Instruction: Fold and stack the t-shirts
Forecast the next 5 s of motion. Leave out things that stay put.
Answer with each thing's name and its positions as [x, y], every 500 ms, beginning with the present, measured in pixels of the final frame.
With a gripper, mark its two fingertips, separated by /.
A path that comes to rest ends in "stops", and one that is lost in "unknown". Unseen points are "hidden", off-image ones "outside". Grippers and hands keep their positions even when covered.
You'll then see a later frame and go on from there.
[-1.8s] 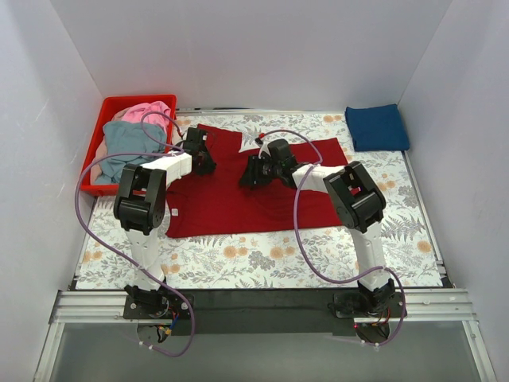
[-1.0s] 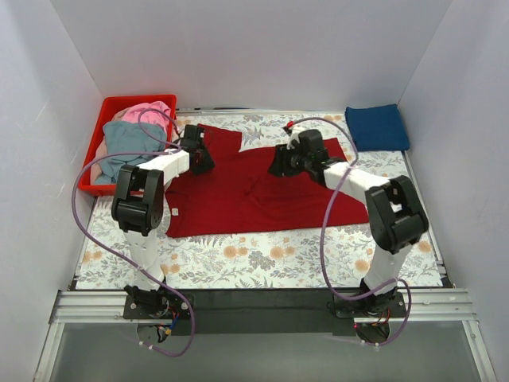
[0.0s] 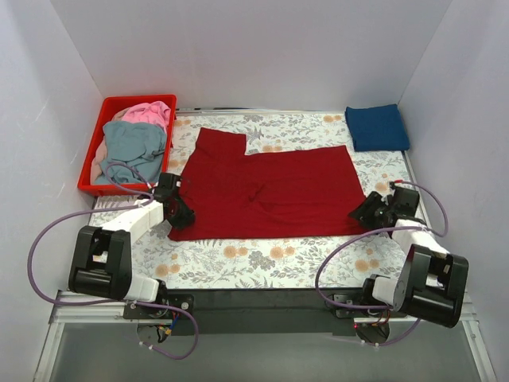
dark red t-shirt: [266, 191] [270, 202] stops
robot's left gripper: [191, 224]/[193, 223] [189, 229]/[193, 226] [194, 198]/[198, 195] [192, 206]/[195, 204] [190, 174]/[194, 172] [190, 175]/[196, 174] [193, 174]/[194, 174] [194, 173]/[194, 173] stops
robot's right gripper: [350, 214]/[361, 223] [354, 219]/[366, 229] [330, 188]/[344, 192] [339, 200]/[353, 204] [320, 187]/[335, 189] [317, 189]/[332, 190] [319, 171]/[334, 171] [343, 162]/[355, 161] [344, 160]/[354, 159] [347, 158]/[349, 157] [352, 157]/[352, 157]

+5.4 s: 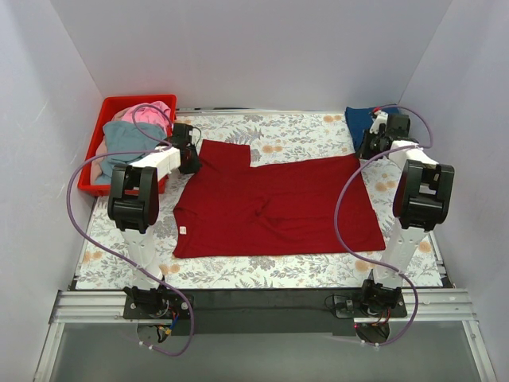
dark red t-shirt: [273, 205] [274, 206] [274, 210] [275, 215] [276, 218] stops
robot's left gripper: [197, 171]/[197, 171] [192, 167]/[192, 167] [188, 172]/[188, 172] [185, 183]/[185, 183] [185, 198]/[185, 198] [186, 208]/[187, 208] [178, 204]/[190, 197] [175, 209]/[190, 204] stops
robot's right gripper: [356, 154]/[356, 154] [364, 162]/[364, 162] [368, 170]/[368, 170] [371, 183]/[371, 183] [373, 191]/[373, 191] [370, 198]/[371, 198] [362, 183]/[370, 187] [264, 160]/[272, 158] [236, 177]/[242, 173] [228, 185]/[228, 185] [224, 185]/[224, 185]

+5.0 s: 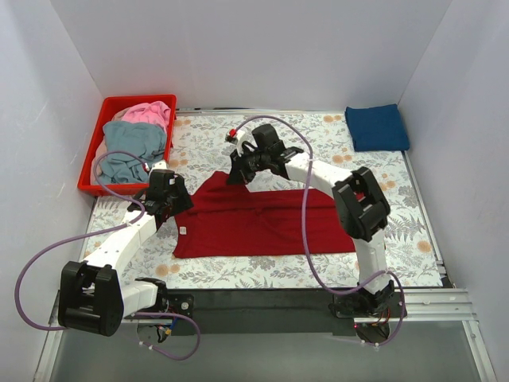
dark red t-shirt: [277, 220] [278, 224] [278, 224] [278, 224] [278, 224] [278, 224] [278, 224] [278, 224] [277, 213] [277, 208] [282, 208]
robot's left gripper: [176, 207]/[189, 202] [174, 208]/[186, 202] [174, 209]/[187, 204] [175, 209]/[187, 204] [175, 209]/[187, 204] [176, 210]/[187, 205] [182, 207]/[187, 205] [186, 202]/[186, 201] [182, 190]/[182, 190] [183, 177]/[186, 175] [193, 199]/[196, 198]
robot's right gripper: [226, 182]/[226, 182] [231, 245]/[232, 242] [231, 229]/[235, 219] [223, 213]/[227, 208] [220, 217]/[220, 217] [212, 249]/[212, 247] [269, 189]/[277, 182] [345, 182]/[354, 186] [355, 173]/[362, 177] [357, 168]/[365, 172] [359, 189]/[366, 194]

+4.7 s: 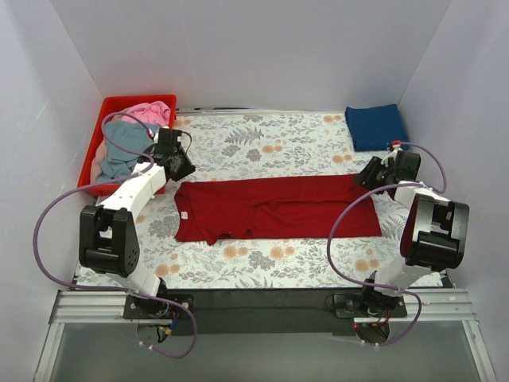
dark red t-shirt: [277, 208] [285, 208] [286, 208] [286, 207] [285, 200] stops
robot's left gripper: [188, 174]/[191, 171] [192, 198]/[194, 197] [192, 191]/[195, 189] [200, 183]/[201, 183] [198, 174]/[201, 172] [183, 190]/[202, 179] [191, 223]/[205, 212] [205, 238]/[217, 229] [208, 238]/[219, 231] [213, 236]/[218, 232] [218, 233]/[223, 230]
robot's right gripper: [353, 179]/[360, 183] [366, 189]/[373, 194] [348, 174]/[355, 177] [341, 175]/[348, 178] [351, 165]/[359, 168] [297, 178]/[305, 180] [261, 214]/[268, 215] [254, 215]/[262, 218] [257, 218]/[259, 219] stops

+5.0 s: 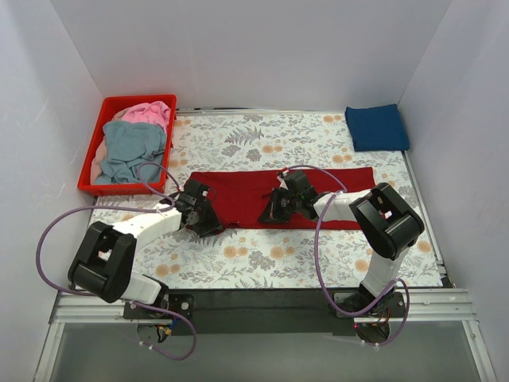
robot's left gripper: [218, 233]/[223, 230] [219, 231]/[219, 231] [213, 230]/[213, 230] [210, 232]/[210, 232] [210, 225]/[210, 225] [205, 211]/[205, 211] [207, 200]/[207, 200] [200, 192]/[210, 187] [198, 187]/[211, 181] [200, 204]/[213, 199] [199, 207]/[212, 201]
robot's right gripper: [259, 219]/[259, 219] [258, 219]/[258, 219] [258, 221]/[258, 221] [261, 223]/[261, 223] [258, 216]/[259, 216] [257, 204]/[258, 204] [258, 193]/[258, 193] [258, 187]/[262, 188] [259, 170]/[264, 169] [234, 204]/[237, 202] [232, 196]/[235, 195]

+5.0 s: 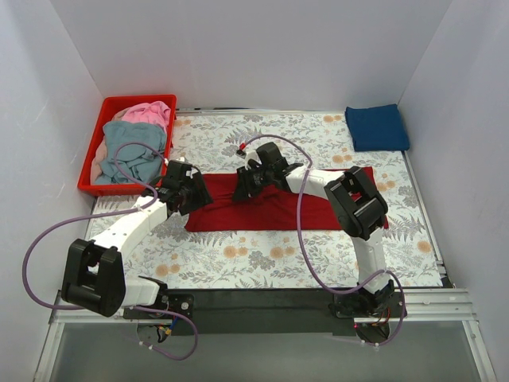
dark red t-shirt: [286, 201] [286, 201] [286, 201] [286, 201] [286, 201] [286, 201] [284, 205] [280, 211] [283, 205] [287, 200] [289, 197]
robot's left gripper: [199, 207]/[212, 201] [199, 208]/[212, 203] [216, 196]/[220, 194] [205, 206]/[210, 203] [198, 205]/[209, 198] [199, 201]/[206, 197] [205, 155]/[215, 151] [183, 143]/[198, 136] [181, 202]/[199, 195] [191, 208]/[209, 201] [199, 209]/[217, 203]
robot's right gripper: [232, 198]/[234, 197] [238, 179]/[241, 177] [240, 186]/[242, 185] [255, 195]/[257, 196] [286, 197]/[292, 196] [296, 224]/[303, 221] [253, 236]/[259, 232] [230, 185]/[236, 181] [225, 180]/[231, 177] [256, 147]/[265, 146] [263, 183]/[271, 180]

